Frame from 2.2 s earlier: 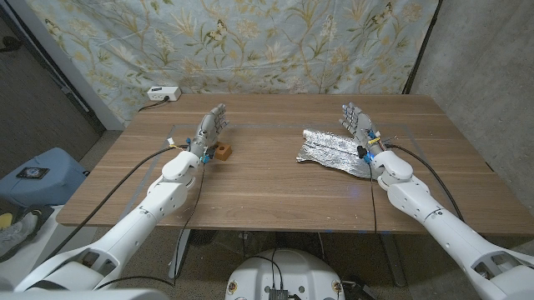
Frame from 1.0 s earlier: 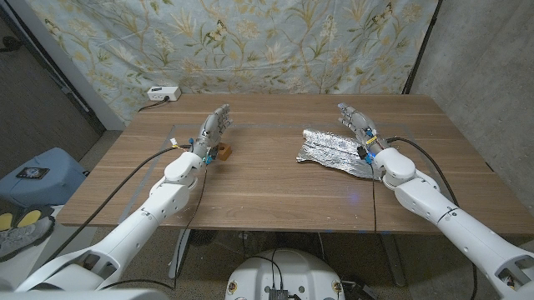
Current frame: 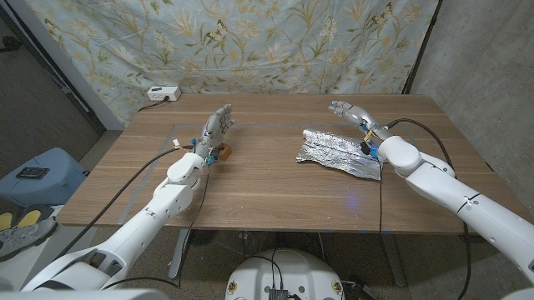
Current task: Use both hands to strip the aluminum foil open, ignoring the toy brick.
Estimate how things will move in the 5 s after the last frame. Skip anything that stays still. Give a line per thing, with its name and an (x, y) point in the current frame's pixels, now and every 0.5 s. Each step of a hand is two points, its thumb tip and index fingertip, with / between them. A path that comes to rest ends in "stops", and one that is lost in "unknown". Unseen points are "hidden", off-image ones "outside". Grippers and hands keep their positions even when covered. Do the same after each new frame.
left robot hand: (223, 111)/(230, 105) (225, 111)/(232, 105) (227, 111)/(235, 105) (229, 112)/(237, 105) (231, 112)/(239, 106) (232, 112)/(241, 106) (234, 113)/(242, 107) (234, 113)/(242, 108) stops
right robot hand: (330, 108)/(332, 102) (329, 114)/(332, 105) (328, 121)/(333, 108) (327, 126)/(332, 112) (326, 129)/(330, 115) (326, 131)/(331, 117) (326, 136)/(334, 121) (327, 139)/(336, 124) (328, 140)/(337, 125) stops

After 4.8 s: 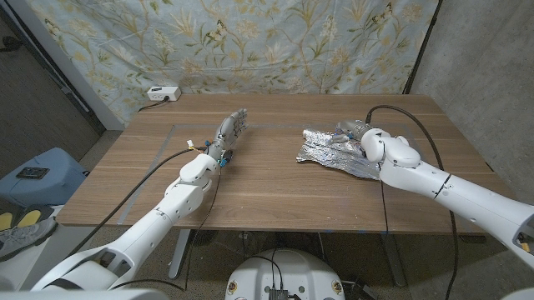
robot's right hand: (332, 135) (333, 136) (336, 138) (336, 139) (335, 141) (337, 141) (341, 146) (340, 150) (340, 148) (342, 146) (343, 143)

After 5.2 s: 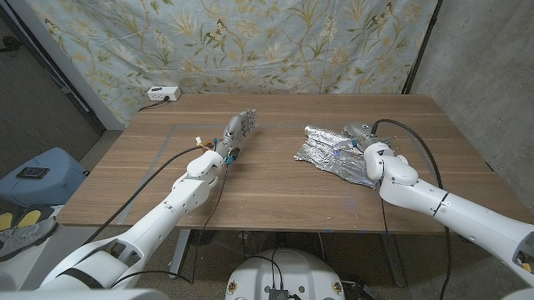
aluminum foil roll: (339, 155) (338, 155) (337, 155) (337, 155) (335, 154) (332, 152) (328, 149) (325, 147) stops
left robot hand: (245, 114)/(255, 109) (246, 113)/(255, 109) (247, 112)/(256, 108) (248, 111)/(257, 107) (250, 109)/(259, 106) (251, 107)/(260, 105) (252, 106)/(261, 104) (250, 106)/(259, 104) (248, 106)/(258, 103) (250, 105)/(260, 103) (254, 104)/(264, 103)
right robot hand: (335, 146)/(343, 133) (333, 145)/(342, 132) (333, 143)/(342, 131) (333, 142)/(343, 131) (332, 139)/(342, 130) (329, 137)/(340, 127) (327, 135)/(338, 126) (324, 134)/(337, 126) stops

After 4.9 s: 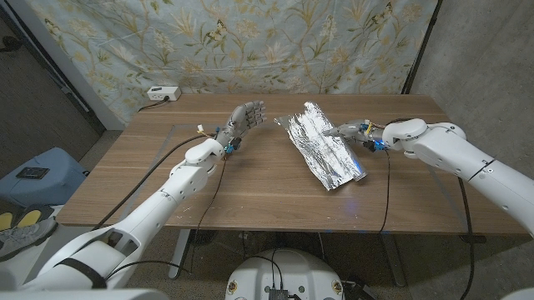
aluminum foil roll: (322, 146) (323, 143) (322, 141) (322, 138) (323, 137) stops
left robot hand: (253, 104)/(263, 103) (257, 103)/(266, 103) (258, 101)/(266, 104) (263, 99)/(267, 108) (269, 100)/(274, 110) (275, 104)/(281, 115) (283, 107)/(288, 117) (290, 109)/(294, 120) (294, 110)/(299, 121) (297, 111)/(301, 121) (301, 113)/(305, 123)
right robot hand: (322, 133)/(334, 129) (324, 132)/(334, 129) (324, 129)/(334, 128) (325, 127)/(335, 127) (326, 126)/(336, 127) stops

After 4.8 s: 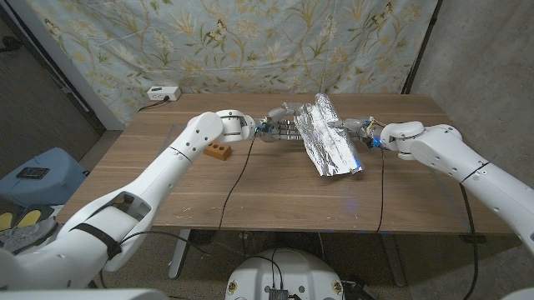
aluminum foil roll: (325, 136) (327, 135) (326, 136) (323, 135) (319, 134) (314, 133) (313, 134) stops
right robot hand: (327, 124)/(337, 126) (330, 124)/(338, 127) (330, 125)/(338, 128) (328, 124)/(337, 128) (325, 122)/(334, 127) (323, 121)/(331, 126) (324, 121)/(331, 128) (326, 122)/(331, 130) stops

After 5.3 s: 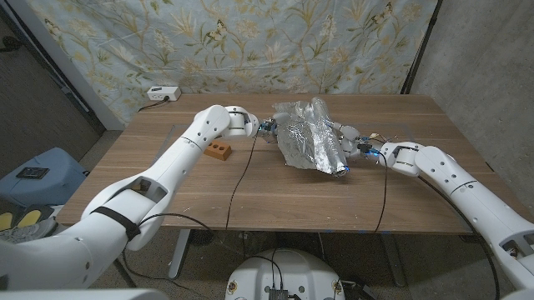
left robot hand: (297, 119)/(304, 125) (296, 119)/(303, 125) (295, 118)/(301, 124) (293, 117)/(300, 123) (292, 116)/(298, 122) (290, 115)/(297, 121) (287, 113)/(294, 119) (285, 112)/(292, 118) (285, 109)/(291, 115) (283, 107)/(290, 112) (281, 105)/(288, 111)
right robot hand: (329, 123)/(329, 134) (329, 122)/(329, 134) (330, 121)/(329, 134) (330, 120)/(329, 134) (331, 119)/(329, 134) (332, 118)/(330, 133) (334, 117)/(331, 133) stops

